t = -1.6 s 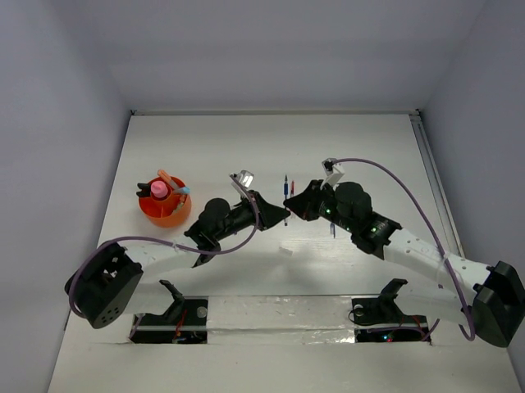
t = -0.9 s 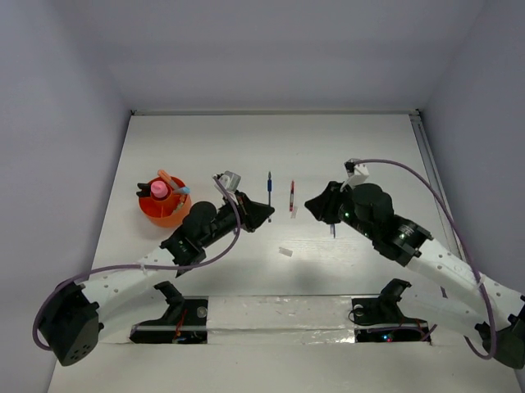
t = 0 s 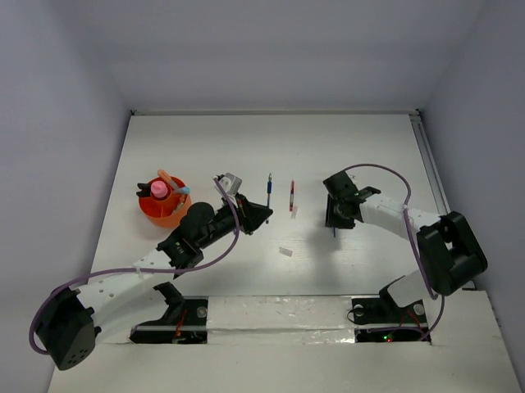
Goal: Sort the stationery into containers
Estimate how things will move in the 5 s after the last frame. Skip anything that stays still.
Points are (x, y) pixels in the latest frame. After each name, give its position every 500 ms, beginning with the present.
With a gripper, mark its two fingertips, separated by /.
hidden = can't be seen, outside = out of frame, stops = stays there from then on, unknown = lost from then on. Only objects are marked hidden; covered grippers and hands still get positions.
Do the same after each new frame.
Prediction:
blue pen: (269, 198) (271, 200) (272, 201) (271, 200) (270, 199) (269, 198) (268, 198) (267, 197) (265, 202) (265, 213) (266, 224)
blue pen cap: (333, 230) (330, 219) (322, 206) (294, 185) (272, 169) (272, 168) (270, 169) (267, 174) (267, 180) (267, 192) (267, 202)
robot's left gripper: (270, 208)/(271, 209) (271, 209)/(272, 210) (273, 213)/(274, 213) (271, 211)/(272, 211) (271, 210)/(272, 210) (270, 208)/(271, 209) (270, 208)/(271, 209) (268, 207)/(269, 208) (265, 211)/(266, 211) (264, 223)/(266, 224) (266, 232)/(267, 233)
robot's right gripper: (330, 224)/(340, 225) (333, 225)/(334, 225) (320, 190)/(321, 190) (277, 168)/(278, 168) (274, 161)/(274, 161) (274, 161)/(275, 161) (271, 161)/(272, 161) (268, 166)/(269, 166) (267, 178)/(267, 177) (270, 195)/(271, 195) (267, 203)/(267, 202)

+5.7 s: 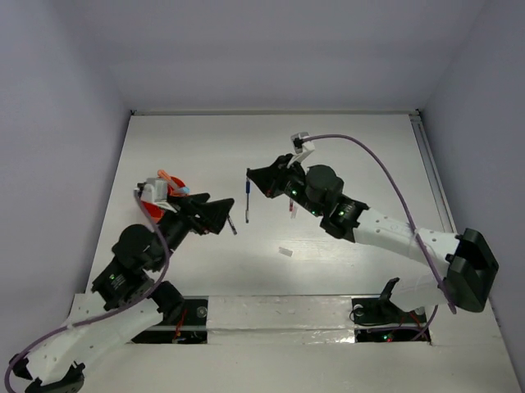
blue pen: (248, 197) (187, 199) (164, 196) hidden hidden hidden hidden hidden hidden hidden hidden
blue pen cap: (248, 175) (178, 180) (153, 180) hidden hidden hidden hidden hidden hidden hidden hidden
robot's left gripper: (209, 193)/(233, 198) (155, 176)/(185, 178) (139, 184)/(170, 183) (144, 177)/(178, 177) (146, 177)/(179, 178) (145, 176)/(179, 176) (149, 173)/(183, 173) (151, 172)/(184, 172) (151, 171)/(185, 171) stops
robot's right gripper: (248, 172)/(249, 172) (178, 176)/(178, 175) (147, 175)/(147, 174) (135, 184)/(135, 183) (136, 190)/(137, 190) (151, 199)/(152, 198) (163, 194)/(164, 194) (176, 186)/(177, 186) (186, 179)/(187, 179) (186, 181)/(186, 181) (184, 184)/(194, 180)

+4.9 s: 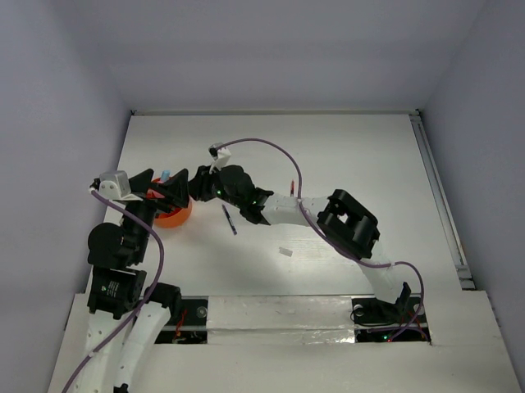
purple pen: (229, 219) (229, 219) (229, 219) (229, 219) (229, 219) (242, 218) (259, 216) (264, 202) (260, 198) (260, 194) (263, 188)
robot's left gripper: (153, 168)/(186, 168) (155, 168)/(188, 168) (188, 172)/(213, 177) (194, 183)/(217, 189) (180, 182)/(207, 186) (168, 181)/(198, 183) (184, 186)/(210, 189) (228, 206)/(235, 207) (257, 197)/(264, 199) (265, 194)/(269, 195) (265, 192)/(270, 194)
robot's right gripper: (183, 184)/(190, 182) (215, 170)/(223, 168) (267, 187)/(274, 185) (275, 218)/(285, 214) (227, 215)/(235, 209) (227, 212)/(233, 208) (247, 210)/(247, 210) (261, 179)/(261, 179) (256, 185)/(256, 185) (256, 180)/(256, 180) (263, 172)/(263, 172)

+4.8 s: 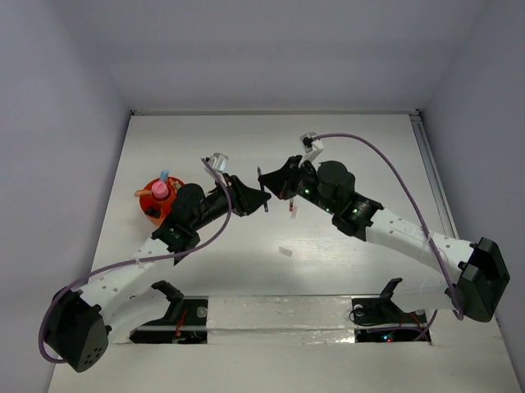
purple pen: (262, 189) (264, 187) (255, 182) (222, 172) (208, 175) stops
robot's left gripper: (266, 192)/(270, 194) (268, 193)/(269, 193) (258, 188)/(259, 188) (225, 178)/(227, 179) (209, 177)/(211, 178) stops
robot's right gripper: (261, 175)/(261, 175) (264, 172)/(264, 172) (261, 178)/(276, 174) (288, 216)/(292, 215) (287, 251)/(299, 245) (280, 264)/(294, 258) (274, 258)/(289, 253) (264, 240)/(279, 234) (273, 246)/(289, 240) (265, 252)/(280, 248) (265, 245)/(276, 240)

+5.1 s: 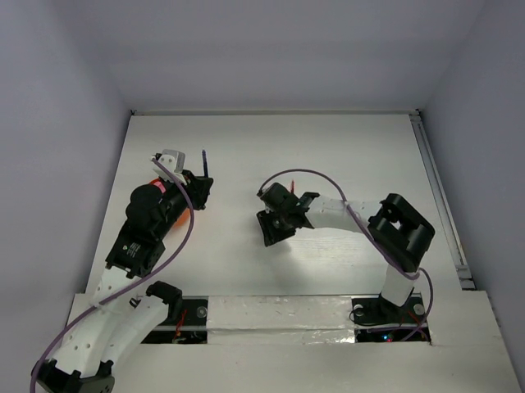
purple pen: (206, 174) (206, 174) (206, 173) (214, 172) (226, 170) stops
clear pen cap: (275, 246) (273, 246) (272, 245) (272, 213) (267, 142) (237, 137) (228, 139) (226, 141) (224, 143) stops
robot's left gripper: (209, 178)/(211, 178) (209, 178)/(211, 178) (209, 177)/(211, 177) (215, 178)/(217, 178) (229, 175)/(231, 176) stops
robot's right gripper: (266, 245)/(275, 241) (267, 243)/(276, 238) (269, 238)/(271, 237) (271, 218)/(273, 217) (266, 133)/(269, 132) (235, 124)/(237, 124) (227, 130)/(229, 130) (226, 133)/(227, 132) (223, 135)/(224, 134) stops

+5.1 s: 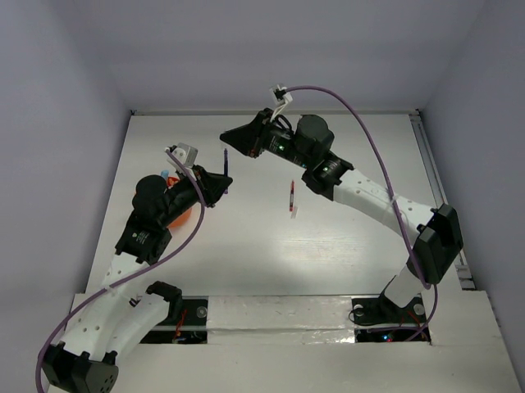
purple pen: (226, 171) (226, 171) (226, 171) (226, 171) (226, 171) (226, 171) (226, 171) (226, 171) (228, 175) (234, 179) (237, 183)
clear pen cap: (222, 143) (222, 145) (223, 143) (223, 141) (224, 140) (225, 139) (225, 141) (225, 143) (228, 152) (235, 157) (240, 161)
robot's left gripper: (229, 177)/(231, 178) (229, 177)/(230, 178) (229, 177)/(230, 178) (229, 177)/(230, 178) (229, 177)/(230, 178) (229, 177)/(230, 178) (229, 177)/(230, 178) (228, 177)/(229, 178) (230, 181)/(231, 181) (234, 183)/(236, 184) (241, 188)/(242, 189)
robot's right gripper: (221, 134)/(223, 133) (221, 135)/(222, 134) (222, 133)/(224, 132) (222, 131)/(224, 130) (224, 129)/(226, 127) (224, 129)/(226, 128) (224, 130)/(226, 129) (224, 133)/(226, 132) (225, 142)/(227, 141) (231, 151)/(233, 150) (240, 158)/(242, 157)

